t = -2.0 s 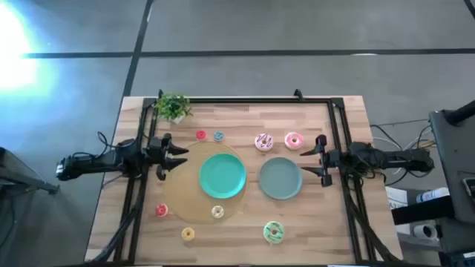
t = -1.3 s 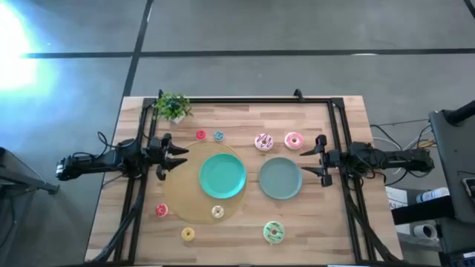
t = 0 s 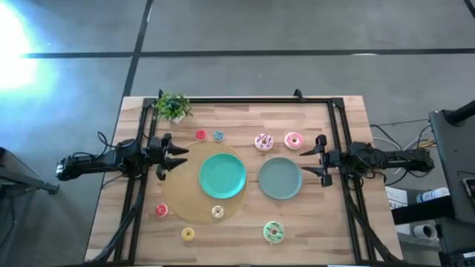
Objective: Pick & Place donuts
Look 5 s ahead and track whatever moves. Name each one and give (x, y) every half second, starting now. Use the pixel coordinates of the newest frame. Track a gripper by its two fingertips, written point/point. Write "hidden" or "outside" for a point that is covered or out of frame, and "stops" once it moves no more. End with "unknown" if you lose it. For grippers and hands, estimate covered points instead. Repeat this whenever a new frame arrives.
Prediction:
robot's right gripper: (301, 167)/(299, 156) (301, 167)/(299, 156) (301, 167)/(299, 156) (301, 167)/(299, 156) (301, 167)/(299, 156) (301, 167)/(299, 156) (301, 167)/(299, 156) (301, 167)/(299, 156) (301, 167)/(299, 156) (301, 163)/(299, 160) (299, 148)/(298, 148)

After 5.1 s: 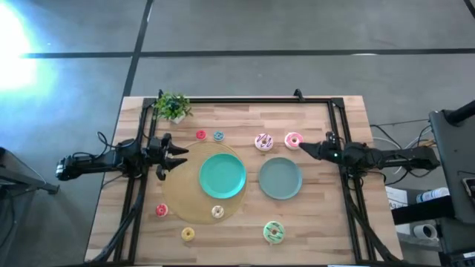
large pink sprinkled donut: (294, 140) (294, 140) (294, 140) (294, 140) (293, 140) (294, 168) (290, 179) (286, 184) stops
robot's right gripper: (299, 144)/(299, 145) (304, 143)/(310, 146) (297, 139)/(305, 141) (294, 143)/(302, 144) (295, 140)/(295, 140) (296, 169)/(296, 169) (292, 183)/(292, 183) (285, 187)/(288, 183) (285, 189)/(290, 181) (283, 158)/(291, 155) (271, 145)/(281, 143)

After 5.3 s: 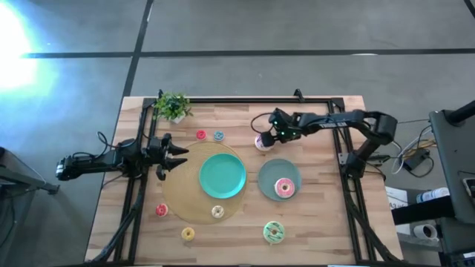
large pale pink donut with chocolate drizzle: (263, 142) (271, 152) (278, 162) (283, 164) (285, 172) stops
robot's right gripper: (266, 142)/(277, 140) (264, 138)/(269, 136) (280, 158)/(280, 158) (287, 160)/(288, 160) (286, 169)/(290, 166) (288, 166)/(294, 158) (298, 211)/(298, 201) (287, 228)/(289, 218) (273, 230)/(273, 219) (273, 233)/(270, 223) (272, 226)/(272, 223)

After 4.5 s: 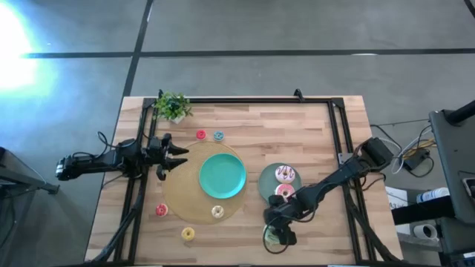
large green drizzled donut: (273, 233) (273, 227) (262, 186) (269, 178) (273, 179) stops
robot's left gripper: (188, 153)/(187, 160) (188, 153)/(188, 160) (188, 153)/(188, 160) (188, 154)/(188, 159) (188, 154)/(188, 159) (188, 154)/(188, 159) (188, 154)/(187, 158) (181, 132)/(180, 130) (186, 132)/(185, 131) (206, 128)/(209, 129) (211, 126)/(216, 128)
robot's right gripper: (273, 233)/(270, 223) (272, 226)/(272, 223) (259, 183)/(259, 182) (269, 172)/(269, 170) (272, 175)/(272, 173) (274, 180)/(274, 170) (276, 177)/(275, 165) (257, 163)/(261, 154) (257, 146)/(263, 139) stops

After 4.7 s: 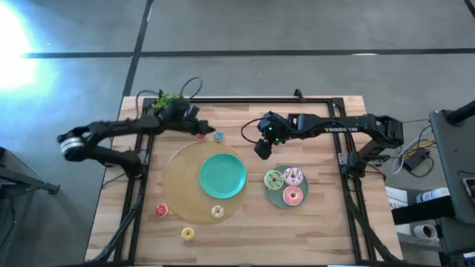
small blue donut: (218, 136) hidden hidden hidden hidden (212, 179) stops
robot's left gripper: (211, 128)/(215, 129) (215, 124)/(219, 127) (215, 129)/(219, 133) (217, 133)/(219, 135) (216, 142)/(217, 142) (213, 175)/(213, 177) (205, 161)/(208, 168) (194, 129)/(199, 132) (198, 132)/(204, 134) (204, 132)/(204, 132) (217, 144)/(217, 145)
robot's right gripper: (257, 144)/(262, 137) (257, 144)/(263, 137) (259, 146)/(264, 138) (260, 146)/(265, 139) (261, 145)/(266, 138) (261, 148)/(266, 141) (260, 156)/(265, 148) (259, 152)/(265, 145) (260, 151)/(265, 143) stops

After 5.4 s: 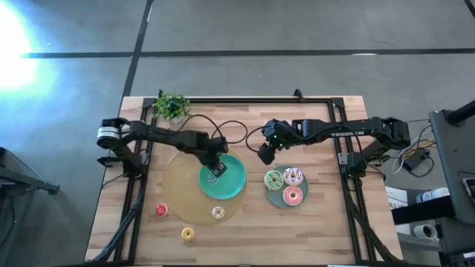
robot's left gripper: (216, 163)/(217, 163) (209, 161)/(211, 165) (180, 191)/(182, 196) (164, 203)/(168, 206) (158, 204)/(162, 208) (162, 208)/(165, 212) (158, 211)/(161, 215) (154, 209)/(157, 213) (157, 211)/(160, 215) (161, 214)/(164, 218) (158, 210)/(161, 213)

